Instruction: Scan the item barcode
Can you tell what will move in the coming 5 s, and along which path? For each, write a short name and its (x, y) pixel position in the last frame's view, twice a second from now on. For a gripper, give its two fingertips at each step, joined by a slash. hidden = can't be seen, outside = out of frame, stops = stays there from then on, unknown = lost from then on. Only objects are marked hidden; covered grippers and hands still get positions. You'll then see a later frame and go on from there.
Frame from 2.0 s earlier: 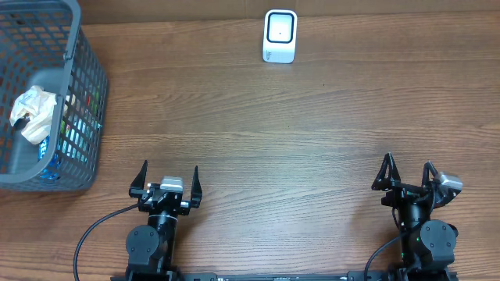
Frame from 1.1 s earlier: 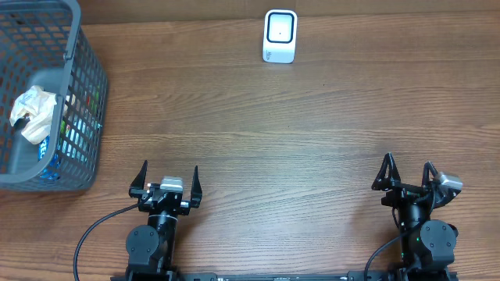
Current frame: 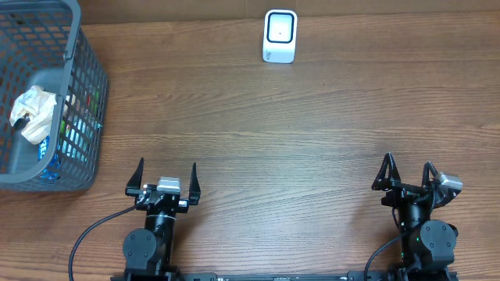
robot's left gripper: (145, 159)/(189, 163) (140, 156)/(186, 160) (133, 155)/(182, 158) (117, 141)/(173, 149) (139, 94)/(191, 113) (184, 103)/(223, 114) (155, 67)/(201, 66) (45, 72)/(100, 51) outside/(3, 38) outside/(20, 55) (25, 105)/(55, 79)

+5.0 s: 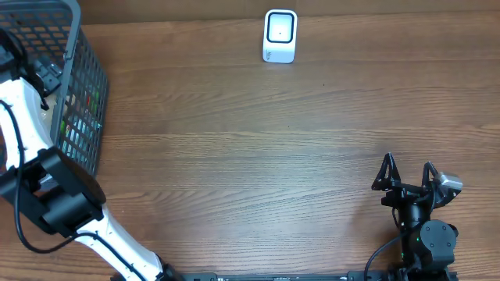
crumpled beige pouch: (36, 114) hidden hidden hidden hidden hidden (193, 132) stops
robot's left gripper: (25, 105)/(55, 79) (54, 112)/(62, 106) (43, 99)/(46, 97) (22, 59)/(26, 55) (149, 72)/(153, 71) (192, 114)/(196, 114) (179, 123)/(215, 119) (164, 59)/(206, 54) (67, 14)/outside outside/(53, 10) outside

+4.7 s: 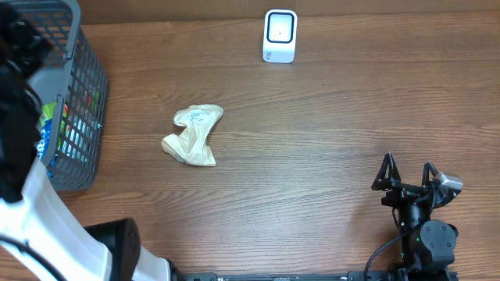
robot's left gripper: outside/(0, 25) outside outside/(12, 66) (13, 97)/(38, 70) (52, 111)/(75, 89) (66, 116)/(89, 96) (79, 107)/(79, 107) (58, 86)/(58, 86) (39, 96)/(52, 82) (67, 129)/(88, 105) (84, 118)/(84, 118)

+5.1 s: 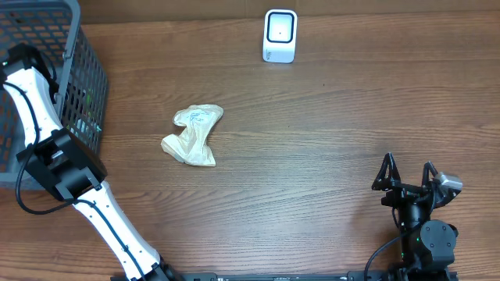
green candy bag: (67, 108) (45, 76) (105, 55) (164, 33) (198, 89) (203, 109) (209, 129) (234, 127) stops
robot's left gripper: (83, 119)/(83, 118) (46, 82)/(46, 82) (31, 46)/(31, 46) (156, 36)/(156, 36) (199, 114)/(200, 114) (193, 134)/(208, 132) (171, 77)/(194, 73) outside/(4, 97) outside/(18, 105) (34, 126)/(57, 105) (56, 135)/(79, 117)

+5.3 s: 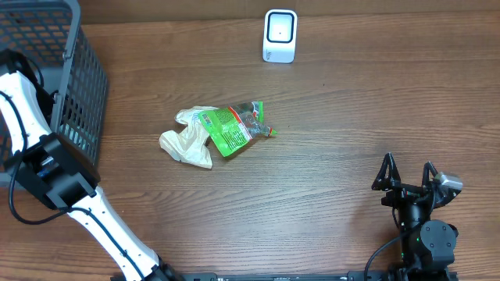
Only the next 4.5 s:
light teal packet: (66, 133) (66, 127) (58, 90) (68, 52) (163, 100) (190, 139) (181, 133) (175, 129) stops
robot's left gripper: (59, 139)/(80, 121) (74, 136)/(75, 136) (38, 82)/(40, 81) (47, 36)/(49, 35) (162, 95)/(163, 95) (180, 130)/(197, 127) (162, 90)/(186, 84) (94, 69)/(129, 56) outside/(18, 81) outside/(6, 93)

